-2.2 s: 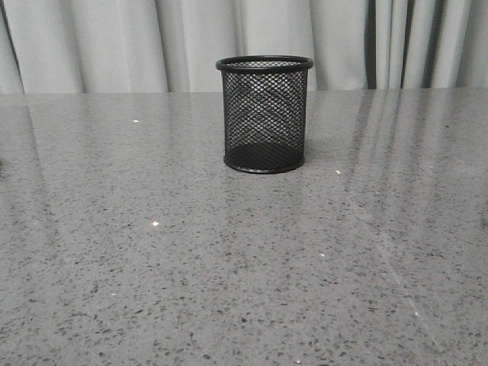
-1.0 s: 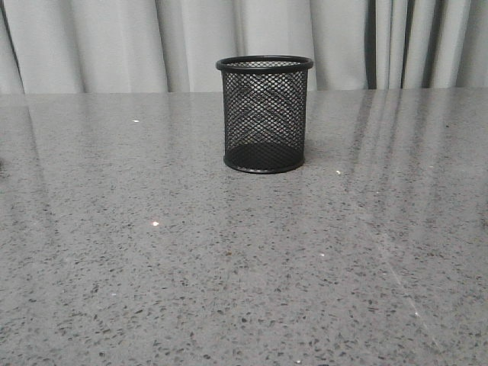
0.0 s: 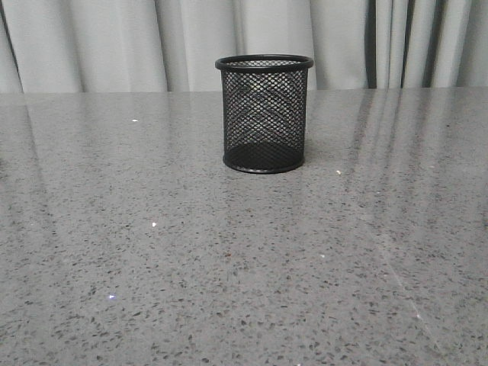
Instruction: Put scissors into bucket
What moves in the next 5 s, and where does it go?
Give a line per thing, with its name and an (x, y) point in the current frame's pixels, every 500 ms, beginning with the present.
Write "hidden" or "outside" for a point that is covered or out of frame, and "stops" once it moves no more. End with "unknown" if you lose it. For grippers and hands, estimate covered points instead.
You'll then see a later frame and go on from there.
grey and orange scissors: hidden hidden hidden hidden hidden hidden hidden hidden hidden (9, 120) (23, 40)

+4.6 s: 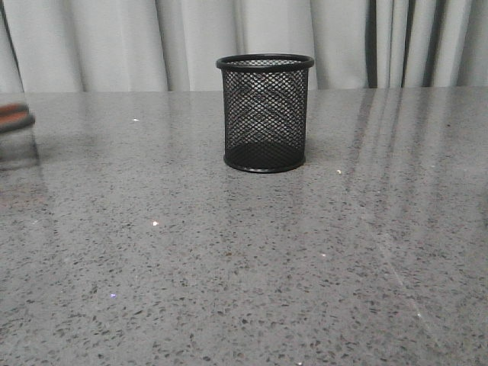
grey and orange scissors: (9, 120) (27, 21) hidden hidden hidden hidden hidden hidden hidden (282, 11) (308, 23)

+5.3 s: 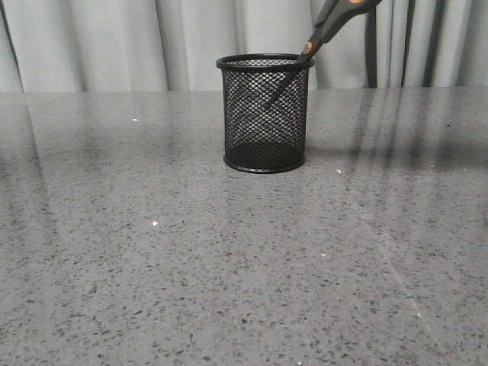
grey and orange scissors: (324, 30) (310, 39) (295, 47) (290, 50) stops

